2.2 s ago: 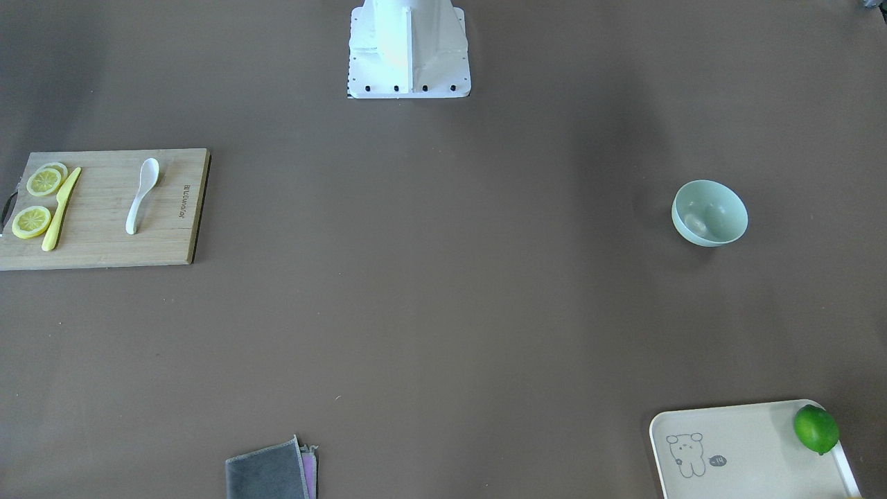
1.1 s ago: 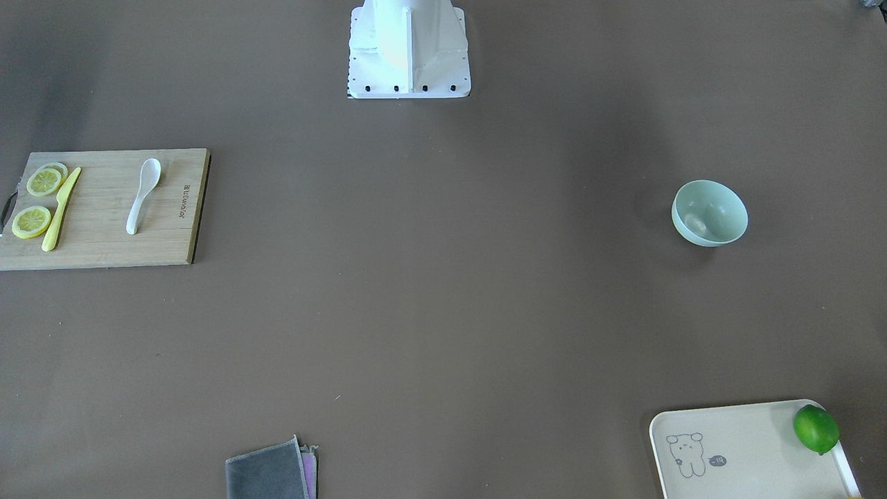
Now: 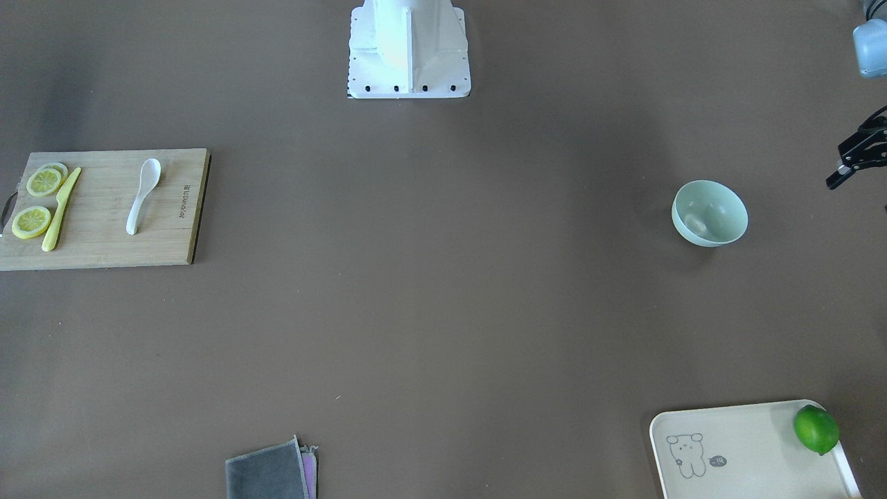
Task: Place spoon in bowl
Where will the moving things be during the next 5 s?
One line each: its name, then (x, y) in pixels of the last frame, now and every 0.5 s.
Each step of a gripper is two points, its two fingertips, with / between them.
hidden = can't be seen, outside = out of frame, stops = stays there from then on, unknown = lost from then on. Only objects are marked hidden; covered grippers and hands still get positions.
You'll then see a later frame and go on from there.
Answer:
pale green bowl: (710, 213) (710, 213) (710, 213) (702, 211) (637, 214) (548, 219) (465, 219) (416, 218) stops
robot's left gripper: (881, 212)/(826, 188) (814, 217)/(768, 198) (769, 223)/(727, 206) (737, 228)/(711, 217) (698, 231)/(696, 231) (592, 240)/(590, 239) (473, 225)/(470, 224) (447, 230)/(431, 226) (533, 219)/(484, 204) (716, 228)/(665, 207) (770, 229)/(718, 208)
robot's right gripper: outside (34, 181)/outside (52, 180)/(1, 179) (53, 179)/(1, 179) (53, 178)/(1, 178) (54, 178)/(2, 178) (55, 178)/(3, 178) (56, 178)/(4, 178) (61, 180)/(11, 178) (101, 187)/(54, 181) (141, 191)/(104, 187)

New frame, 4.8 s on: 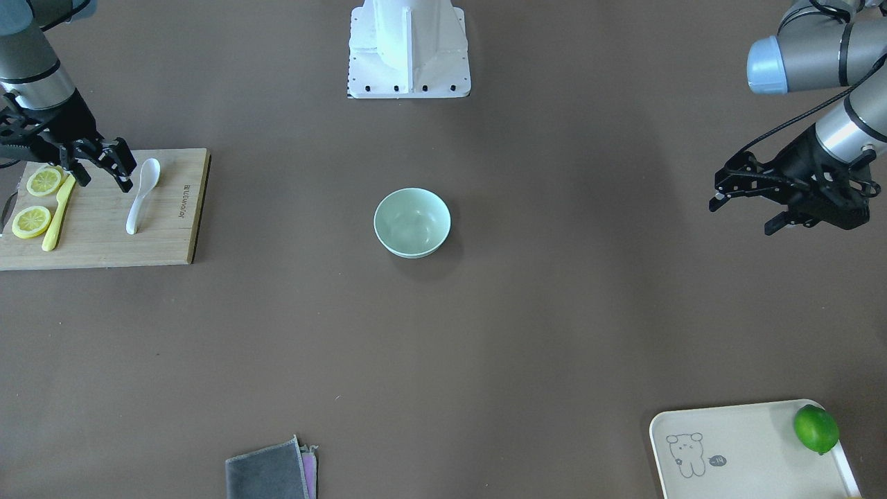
white spoon: (143, 191) (143, 191) (143, 191) (143, 191) (160, 186) (246, 188) (283, 193) (326, 209) (369, 226) (402, 238) (402, 238)
robot's left gripper: (764, 230)/(712, 208) (771, 229)/(720, 207) (771, 229)/(720, 207) (771, 229)/(720, 207) (770, 228)/(719, 206) (770, 228)/(719, 206) (770, 228)/(719, 206) (770, 228)/(719, 206) (769, 228)/(718, 207) (773, 229)/(722, 208) (795, 221)/(745, 203)
robot's right gripper: (128, 190)/(86, 184) (151, 199)/(119, 196) (153, 205)/(126, 202) (149, 207)/(130, 204) (154, 196)/(146, 195) (235, 201)/(227, 199) (354, 221)/(347, 217) (398, 221)/(390, 216) (406, 226)/(370, 209) (320, 221)/(267, 208) (160, 207)/(96, 207)

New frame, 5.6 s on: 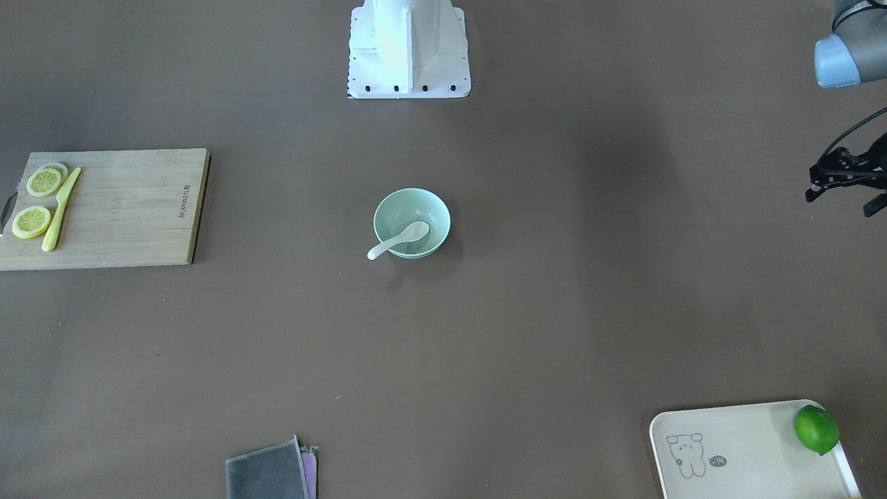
robot's left gripper: (861, 212)/(808, 199) outside outside outside stops

